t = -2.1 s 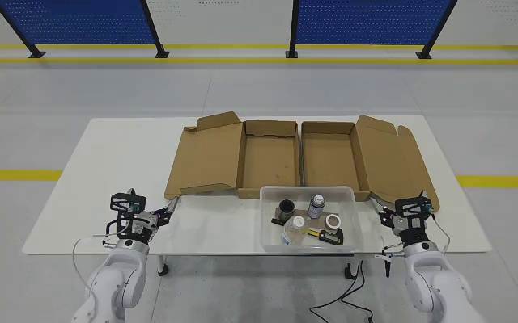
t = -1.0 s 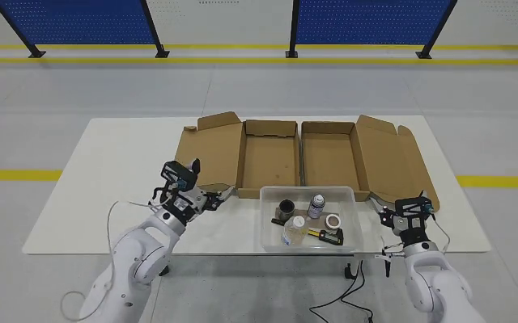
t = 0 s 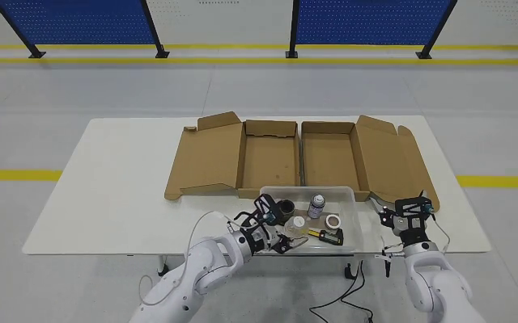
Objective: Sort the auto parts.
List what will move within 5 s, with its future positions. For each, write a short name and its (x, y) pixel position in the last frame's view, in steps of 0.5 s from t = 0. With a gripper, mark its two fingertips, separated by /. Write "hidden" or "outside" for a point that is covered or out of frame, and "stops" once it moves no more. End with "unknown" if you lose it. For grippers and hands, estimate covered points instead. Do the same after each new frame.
clear plastic bottle with white cap: (294, 231) (294, 231) (295, 231) (302, 228) (300, 231) (299, 230) (299, 223) (300, 216) (301, 206) (303, 192) (304, 178)
left gripper: (282, 207)/(308, 237) (292, 205)/(311, 232) (298, 208)/(310, 231) (301, 210)/(310, 225) (297, 205)/(318, 236) (307, 203)/(327, 235) (307, 201)/(322, 224) (306, 199)/(316, 212) (307, 192)/(314, 199) (308, 177)/(317, 184) (310, 162)/(319, 169)

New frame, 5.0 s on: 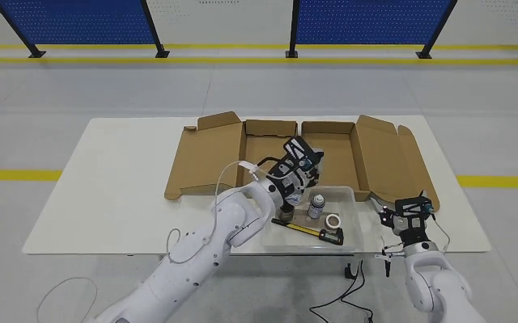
clear plastic bottle with white cap: (304, 178) (303, 160) (290, 152) (274, 157) (261, 158) (256, 163) (251, 166) hidden (250, 168) stops
left gripper: (310, 162)/(319, 169) (307, 144)/(316, 150) (292, 137)/(303, 144) (276, 142)/(287, 148) (262, 142)/(274, 147) (257, 132)/(279, 141) (255, 119)/(289, 141) (267, 142)/(302, 168) (294, 187)/(322, 219) (305, 195)/(331, 221) (309, 199)/(331, 220)

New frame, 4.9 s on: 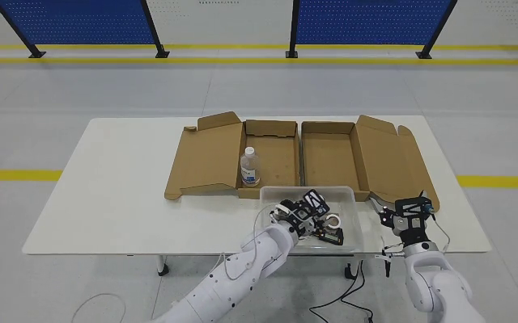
small spray can: (316, 207) (316, 207) (316, 207) (318, 206) (320, 205) (321, 203) (317, 198) (306, 185) (294, 172) (277, 172) (269, 173)
left gripper: (308, 199)/(332, 222) (310, 199)/(328, 214) (312, 200)/(327, 211) (316, 200)/(328, 209) (318, 198)/(329, 207) (320, 194)/(331, 205) (318, 188)/(330, 199) (306, 175)/(318, 183) (293, 162)/(304, 169) (274, 163)/(286, 170) (265, 164)/(280, 172)

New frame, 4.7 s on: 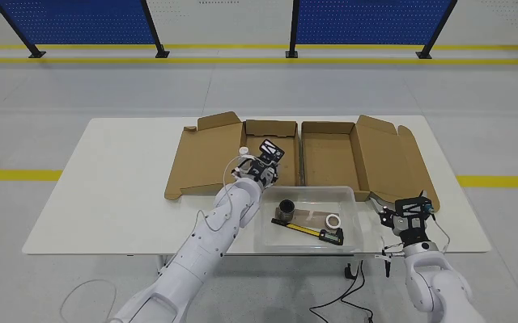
left gripper: (266, 164)/(278, 170) (264, 165)/(282, 173) (261, 165)/(285, 175) (263, 159)/(293, 175) (265, 166)/(299, 187) (272, 190)/(304, 210) (275, 203)/(311, 215) (273, 204)/(310, 211) (273, 206)/(299, 211) (274, 208)/(287, 212) (275, 211)/(285, 213)

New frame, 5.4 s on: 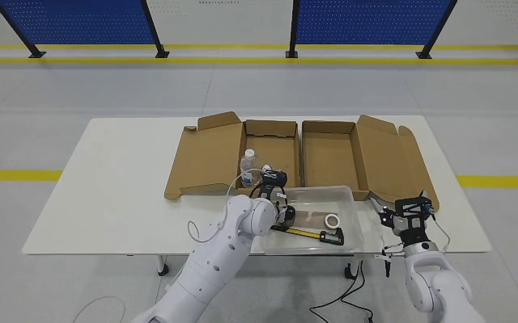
dark cylindrical cup: (286, 216) (288, 216) (294, 215) (300, 214) (304, 206) (307, 187) (304, 176) (292, 176) (282, 178) (280, 183) (281, 184)
left gripper: (278, 213)/(286, 215) (280, 212)/(287, 214) (285, 212)/(293, 212) (291, 211)/(298, 211) (295, 203)/(302, 202) (297, 184)/(304, 183) (294, 173)/(302, 172) (284, 173)/(291, 173) (275, 175)/(282, 176) (271, 178)/(286, 179) (263, 172)/(293, 175)

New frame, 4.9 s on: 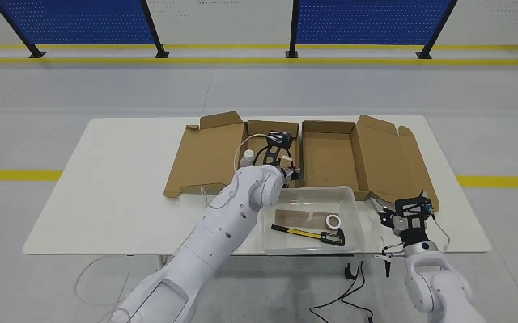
left gripper: (269, 174)/(298, 176) (239, 167)/(273, 173) (208, 160)/(249, 170) (186, 169)/(229, 181) (178, 190)/(222, 201) stops
right gripper: (371, 198)/(423, 191) (371, 198)/(423, 191) (371, 198)/(423, 191) (371, 198)/(423, 191) (369, 198)/(422, 190) (356, 204)/(404, 192) (328, 221)/(364, 199) (312, 234)/(337, 207) (312, 240)/(330, 217) (307, 238)/(320, 222) (305, 240)/(317, 224)

